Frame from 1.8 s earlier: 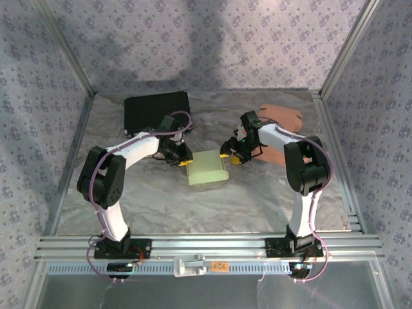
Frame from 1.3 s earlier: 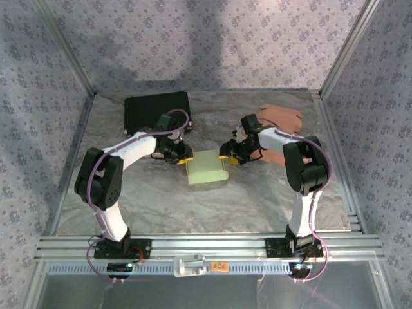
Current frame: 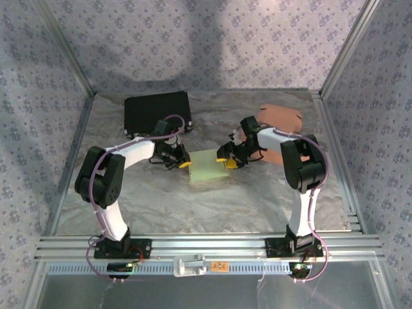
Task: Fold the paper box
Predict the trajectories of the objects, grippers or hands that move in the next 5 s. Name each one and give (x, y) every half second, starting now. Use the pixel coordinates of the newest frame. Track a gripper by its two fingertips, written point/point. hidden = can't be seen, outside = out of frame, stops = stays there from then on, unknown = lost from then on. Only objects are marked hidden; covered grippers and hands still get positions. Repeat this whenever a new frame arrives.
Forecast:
light green paper box: (208, 165) (205, 163) (202, 163) (201, 162) (203, 162) (205, 164) (212, 166) (222, 169) stops
robot's left gripper: (189, 164)/(190, 164) (186, 165)/(186, 165) (183, 165)/(183, 165) (182, 165)/(182, 165) (174, 155)/(180, 151) (199, 157)/(206, 167) (201, 163)/(205, 180) (203, 162)/(206, 177) (207, 161)/(210, 175) stops
robot's right gripper: (217, 160)/(225, 165) (214, 155)/(223, 161) (216, 154)/(225, 160) (206, 156)/(215, 163) (207, 151)/(212, 158) (214, 158)/(219, 166) (217, 163)/(221, 171) (226, 167)/(230, 177) (245, 156)/(250, 169) (249, 167)/(255, 176) (239, 166)/(244, 174)

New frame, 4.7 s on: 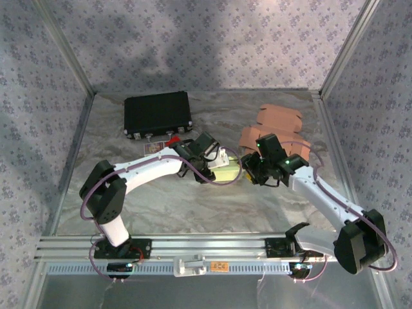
robot's left gripper: (206, 163)/(211, 176) (208, 162)/(212, 175) (210, 162)/(214, 173) (210, 162)/(214, 174) (210, 162)/(214, 174) (210, 163)/(214, 174) (210, 164)/(213, 174) (209, 163)/(212, 173) (208, 162)/(212, 173) (208, 162)/(212, 172) (202, 153)/(210, 165)
robot's right gripper: (240, 166)/(246, 174) (240, 167)/(244, 173) (260, 152)/(266, 155) (251, 164)/(258, 162) (247, 161)/(252, 159) (247, 159)/(248, 159) (246, 160)/(246, 160) stops

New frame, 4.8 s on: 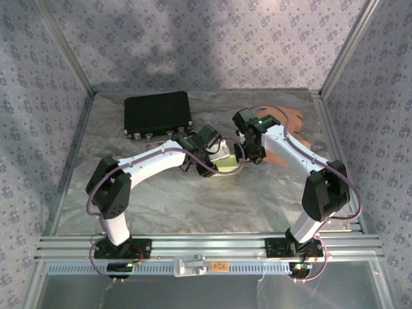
robot's left gripper: (206, 158)/(212, 170) (200, 152)/(209, 163) (193, 158)/(200, 163) (193, 160)/(200, 165) (199, 159)/(202, 161) (201, 161)/(201, 161) (202, 161)/(202, 161) (202, 160)/(202, 160) (202, 161)/(202, 161) (202, 163)/(202, 163) (204, 165)/(204, 165)
robot's right gripper: (244, 161)/(244, 161) (243, 161)/(243, 161) (243, 161)/(243, 161) (243, 161)/(243, 161) (243, 161)/(243, 161) (243, 161)/(243, 161) (243, 161)/(243, 161) (242, 161)/(242, 161) (242, 161)/(242, 161) (240, 162)/(243, 162) (246, 152)/(255, 163)

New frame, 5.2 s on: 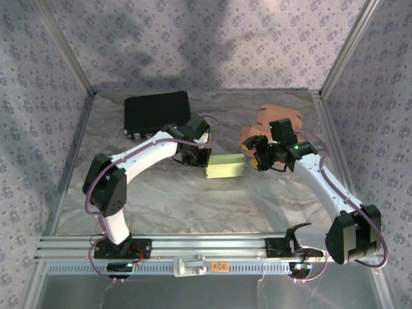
light green paper box: (225, 166) (225, 167) (225, 167) (225, 167) (226, 168) (227, 168) (226, 179) (224, 187) (204, 186) (152, 182) (145, 180)
robot's left gripper: (205, 166)/(205, 166) (205, 166)/(206, 166) (202, 161)/(210, 160) (202, 163)/(208, 161) (204, 167)/(208, 166) (206, 168)/(210, 168) (203, 183)/(206, 183) (202, 180)/(208, 179) (178, 158)/(185, 156) (150, 171)/(157, 169) (148, 161)/(168, 157)
robot's right gripper: (244, 147)/(251, 161) (243, 158)/(248, 169) (244, 163)/(249, 172) (244, 163)/(249, 172) (245, 162)/(251, 171) (249, 155)/(254, 166) (241, 171)/(247, 178) (239, 178)/(248, 184) (221, 185)/(229, 187) (154, 172)/(161, 173) (200, 141)/(209, 143)

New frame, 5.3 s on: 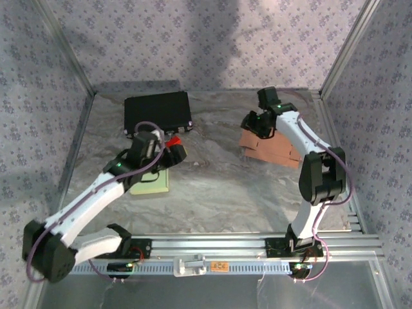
salmon cardboard box blank: (276, 137) (269, 138) (229, 160) (229, 160) (229, 160) (228, 156) (229, 148) (230, 143) (231, 142) (244, 138) (262, 137)
robot's left gripper: (170, 159)/(184, 152) (202, 162)/(213, 154) (192, 178)/(200, 167) (194, 179)/(199, 169) (197, 176)/(200, 168) (199, 168)/(199, 168) (202, 155)/(202, 155) (204, 154)/(204, 154) (204, 155)/(204, 155) (205, 158)/(205, 150) (193, 150)/(198, 140)
robot's right gripper: (245, 128)/(252, 132) (262, 143)/(268, 149) (223, 166)/(230, 171) (225, 152)/(232, 157) (229, 155)/(236, 161) (232, 162)/(237, 168) (232, 169)/(236, 180) (232, 163)/(234, 173) (231, 158)/(232, 163) (236, 152)/(236, 153) (260, 122)/(260, 122)

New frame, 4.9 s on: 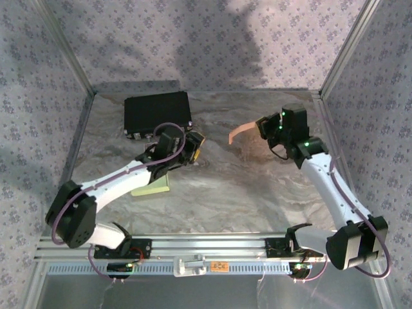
salmon cardboard box blank: (261, 133) (268, 154) (256, 156) (244, 158) (237, 159) (239, 158) (244, 160) (251, 163) (236, 153) (224, 148) (219, 148)
robot's left gripper: (198, 150)/(202, 139) (178, 156)/(185, 146) (182, 141)/(190, 132) (206, 146)/(214, 137) (215, 144)/(220, 137) (193, 147)/(200, 139) (188, 156)/(192, 153) (204, 162)/(209, 161) (193, 156)/(200, 156) (164, 163)/(171, 162) (165, 160)/(173, 159)
robot's right gripper: (257, 124)/(257, 124) (262, 127)/(262, 127) (232, 134)/(232, 134) (229, 137)/(229, 137) (228, 135)/(228, 136) (226, 137)/(226, 137) (232, 136)/(232, 137) (238, 143)/(238, 143) (229, 140)/(229, 140) (214, 139)/(214, 139) (212, 138)/(212, 139)

